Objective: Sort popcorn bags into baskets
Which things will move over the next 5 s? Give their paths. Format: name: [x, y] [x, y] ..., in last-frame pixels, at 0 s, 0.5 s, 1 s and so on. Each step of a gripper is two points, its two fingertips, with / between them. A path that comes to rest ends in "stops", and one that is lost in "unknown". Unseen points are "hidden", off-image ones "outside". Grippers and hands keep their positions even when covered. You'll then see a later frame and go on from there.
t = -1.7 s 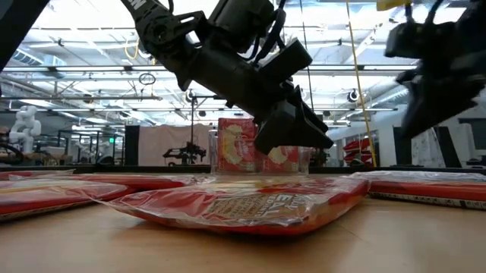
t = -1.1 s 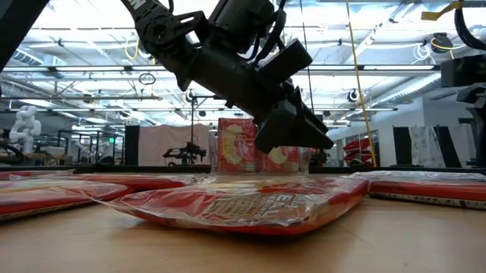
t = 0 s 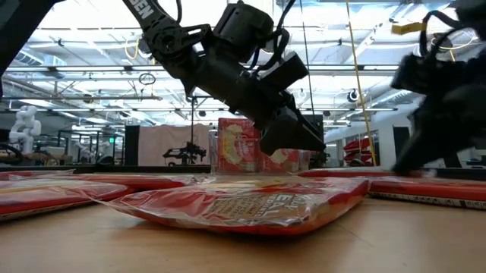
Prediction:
red popcorn bag: [363, 174] [346, 174] [336, 174] [336, 174] [336, 174] [335, 173] [320, 168] [304, 158] [291, 143] [289, 134] [279, 105]
robot's left gripper: [319, 133]/[324, 146] [315, 139]/[320, 152] [289, 83]/[293, 92] [303, 110]/[304, 124] [296, 126]/[299, 139] [304, 119]/[308, 130] [306, 116]/[311, 127] [307, 113]/[311, 126] [278, 115]/[284, 141] [264, 115]/[274, 140] [279, 138]/[282, 142]
robot's right gripper: [396, 169]/[396, 169] [373, 143]/[373, 143] [368, 141]/[368, 141] [374, 147]/[374, 147] [418, 170]/[397, 161] [420, 186]/[395, 170] [387, 183]/[385, 181] [341, 138]/[341, 138] [319, 113]/[319, 113] [313, 92]/[313, 92] [313, 90]/[313, 90]

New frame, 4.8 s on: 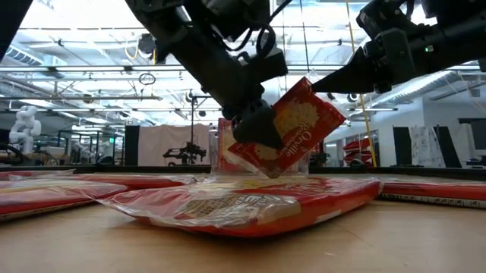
red popcorn bag: [287, 129] [267, 70] [248, 12] [256, 0] [266, 0] [266, 0] [263, 9] [255, 31] [254, 34] [249, 42] [239, 63]
robot's left gripper: [274, 130]/[282, 146] [273, 107]/[274, 108] [242, 24]/[243, 24] outside outside outside outside [248, 13]/[251, 2] [246, 22]/[247, 17] [245, 22]/[245, 22] [232, 45]/[231, 45]
robot's right gripper: [313, 90]/[313, 90] [316, 51]/[317, 52] [321, 20]/[323, 23] [300, 1]/[300, 10] outside outside [277, 35]/[277, 36] [276, 47]/[276, 47] [276, 50]/[276, 50] [276, 54]/[276, 55] [294, 73]/[296, 74]

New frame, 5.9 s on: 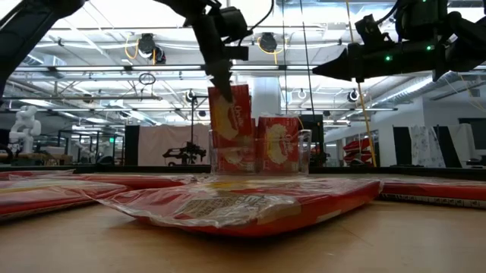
red popcorn bag: [231, 117] [233, 128] [235, 130] [235, 134] [236, 139] [237, 144] stops
robot's left gripper: [231, 101]/[231, 101] [233, 111]/[233, 112] [234, 113]/[234, 113] [232, 111]/[233, 114] [231, 104]/[233, 108] [218, 68]/[220, 68] [226, 67]/[227, 66] [229, 60]/[229, 59] [224, 62]/[224, 61] stops
robot's right gripper: [312, 71]/[315, 72] [312, 70]/[315, 71] [312, 70]/[315, 71] [312, 70]/[315, 71] [312, 70]/[315, 71] [311, 72]/[313, 73] [310, 68]/[309, 73] [380, 86]/[376, 97] [465, 136]/[455, 149] [412, 159]/[399, 164] [392, 194]/[387, 194]

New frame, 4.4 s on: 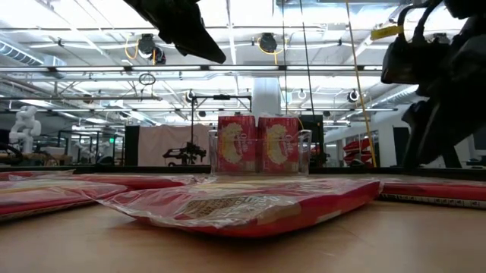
red popcorn bag: [436, 191] [434, 191] [420, 187] [407, 187] [407, 187] [406, 187] [401, 188] [393, 190] [393, 190] [393, 190] [369, 188]
red popcorn bag: [245, 205] [245, 205] [245, 206] [245, 206] [245, 206] [244, 206] [234, 208] [218, 212] stops
robot's left gripper: [225, 61]/[224, 60] [224, 62]/[224, 61] [225, 62]/[225, 61] [274, 105]/[278, 100] [283, 142]/[296, 125] [289, 135]/[300, 119] [286, 164]/[297, 155] [285, 173]/[299, 163] [286, 175]/[294, 168] [287, 172]/[300, 159] [275, 187]/[298, 158]
robot's right gripper: [422, 159]/[409, 165] [394, 189]/[386, 190] [356, 178]/[356, 178] [326, 163]/[326, 163] [353, 152]/[352, 154] [393, 182]/[384, 184] [381, 172]/[379, 180] [414, 131]/[398, 144] outside/[480, 136] outside/[446, 184] [446, 206]/[411, 175]

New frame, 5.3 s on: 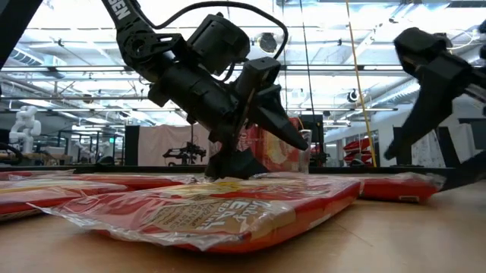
red popcorn bag: [348, 187] [323, 151] [298, 115] [275, 106] [254, 114] [243, 121] [235, 126] [242, 130] [258, 104] [272, 81] [274, 93]
robot's left gripper: [277, 187]/[301, 150] [295, 162]/[300, 153] [288, 106]/[288, 102] [254, 59]/[254, 57] [244, 82]/[244, 81] [232, 90]/[232, 89] [232, 87]/[233, 87] [217, 75]/[224, 70] [192, 79]/[198, 78] [191, 80]/[199, 77] [192, 83]/[199, 81]
robot's right gripper: [419, 199]/[389, 169] [396, 192]/[372, 165] [386, 137]/[368, 120] [306, 22]/[311, 34] [271, 21]/[273, 34] [248, 79]/[248, 86] [248, 84]/[248, 87] [255, 84]/[255, 84] [265, 57]/[265, 58] [277, 46]/[277, 46] [277, 60]/[277, 60]

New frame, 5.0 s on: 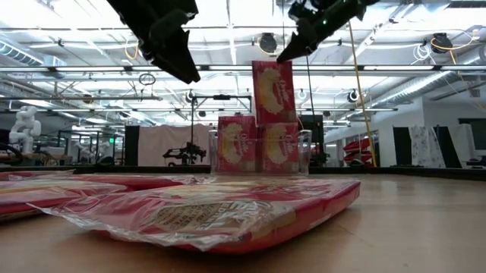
red popcorn bag: [274, 93] [277, 110] [280, 127] [282, 142] stops
robot's left gripper: [192, 83]/[199, 81] [192, 83]/[199, 82] [193, 83]/[200, 81] [195, 81]/[202, 79] [197, 79]/[204, 77] [197, 79]/[204, 77] [200, 78]/[207, 75] [207, 71]/[214, 68] [200, 79]/[206, 75] [180, 78]/[183, 70] [150, 75]/[144, 59]
robot's right gripper: [277, 60]/[277, 60] [278, 89]/[278, 89] [283, 103]/[283, 103] [285, 109]/[285, 109] [284, 109]/[284, 109] [281, 106]/[283, 107] [291, 132]/[292, 132] [294, 125]/[295, 125] [285, 96]/[285, 96] [293, 73]/[292, 73] [322, 66]/[322, 66]

